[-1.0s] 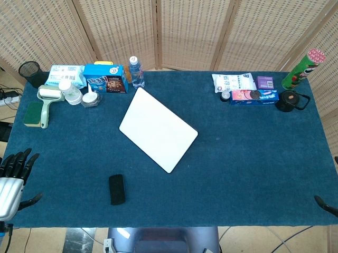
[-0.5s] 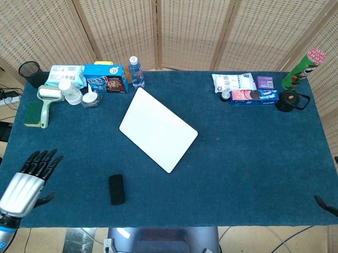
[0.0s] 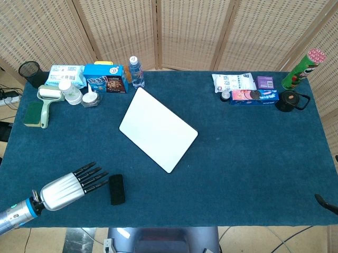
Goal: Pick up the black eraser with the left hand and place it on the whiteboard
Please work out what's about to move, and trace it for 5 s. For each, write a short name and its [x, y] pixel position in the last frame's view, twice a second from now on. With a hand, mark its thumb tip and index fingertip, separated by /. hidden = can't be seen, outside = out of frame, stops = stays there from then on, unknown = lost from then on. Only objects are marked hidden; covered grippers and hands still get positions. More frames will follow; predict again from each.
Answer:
black eraser: [117, 190] [117, 190] [117, 190] [118, 189] [121, 169] [131, 137] [145, 128] [150, 124] [149, 120] stops
left robot hand: [84, 193]/[108, 181] [107, 197]/[129, 194] [112, 197]/[140, 195] [111, 196]/[130, 195] [116, 177]/[132, 176] [128, 144]/[141, 137] [142, 135]/[156, 126] [146, 132]/[160, 123] [147, 134]/[168, 110] [142, 136]/[159, 112] [132, 140]/[146, 112]

